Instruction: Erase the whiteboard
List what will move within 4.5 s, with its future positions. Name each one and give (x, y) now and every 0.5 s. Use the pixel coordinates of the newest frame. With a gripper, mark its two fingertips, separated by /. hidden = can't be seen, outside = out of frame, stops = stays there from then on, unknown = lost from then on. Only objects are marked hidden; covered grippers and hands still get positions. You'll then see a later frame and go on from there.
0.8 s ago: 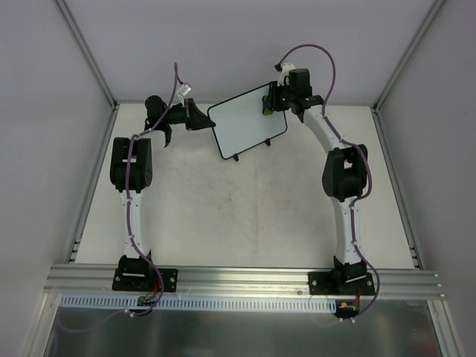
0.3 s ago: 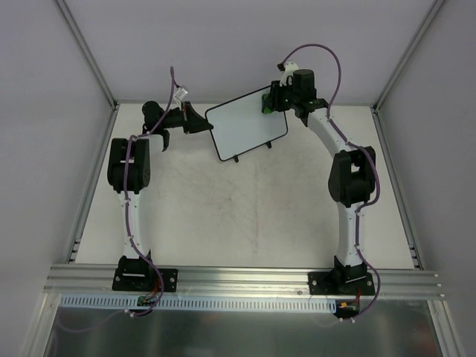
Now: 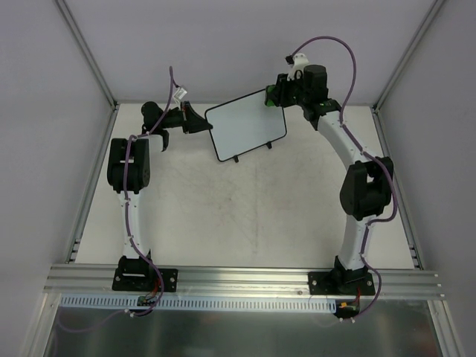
green eraser: (271, 96) (274, 91) (279, 95) (286, 116) (291, 147) (293, 169) (293, 179) stops
robot's left gripper: (213, 126)/(213, 126) (213, 127)/(213, 130) (212, 129)/(212, 132) (191, 127)/(192, 130) (184, 129)/(196, 135) (177, 157)/(195, 162) (174, 164)/(193, 169) (174, 167)/(193, 171) (174, 169)/(193, 174) (170, 176)/(189, 184)
robot's right gripper: (268, 95)/(273, 93) (272, 88)/(277, 86) (274, 90)/(279, 89) (286, 109)/(291, 108) (292, 146)/(297, 147) (292, 167)/(297, 169) (290, 179)/(295, 180) (288, 174)/(303, 176) (297, 170)/(314, 171) (309, 183)/(328, 181)

